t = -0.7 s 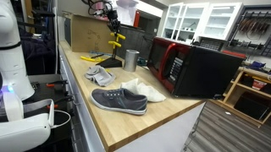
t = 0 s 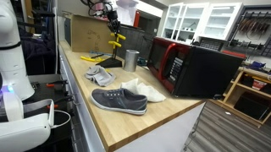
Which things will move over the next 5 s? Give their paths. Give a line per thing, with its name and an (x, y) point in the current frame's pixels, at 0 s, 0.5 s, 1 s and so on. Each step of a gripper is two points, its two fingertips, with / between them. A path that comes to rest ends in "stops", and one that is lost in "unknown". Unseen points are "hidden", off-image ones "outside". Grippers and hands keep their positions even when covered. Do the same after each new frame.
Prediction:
gripper: (117, 36)/(118, 36) (117, 38)/(119, 37) (118, 40)/(120, 39) (118, 40)/(122, 36) (115, 36)/(120, 32) (105, 30)/(110, 29) (111, 34)/(112, 34) (113, 41)/(114, 41) stops

